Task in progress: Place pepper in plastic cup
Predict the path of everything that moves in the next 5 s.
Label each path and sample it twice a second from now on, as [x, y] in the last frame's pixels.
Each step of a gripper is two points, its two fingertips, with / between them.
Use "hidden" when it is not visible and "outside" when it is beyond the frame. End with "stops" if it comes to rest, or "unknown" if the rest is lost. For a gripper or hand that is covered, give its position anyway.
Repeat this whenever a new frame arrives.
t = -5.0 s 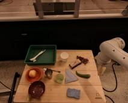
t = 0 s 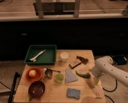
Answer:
robot's right gripper: [95, 85]/[89, 72] [96, 85]/[89, 73] [96, 85]/[89, 73] [96, 84]/[88, 73] [96, 84]/[88, 72] stops

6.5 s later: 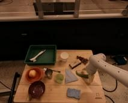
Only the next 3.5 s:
green chili pepper: [83, 76] [82, 75] [81, 75] [81, 75] [80, 74] [79, 74] [79, 73] [78, 73]
robot's right gripper: [89, 82]/[83, 72] [86, 79]/[84, 75] [87, 77]/[86, 76] [87, 75]/[87, 75] [88, 74]/[87, 74] [87, 74]/[86, 73] [85, 74]/[85, 73] [81, 74]/[81, 73]

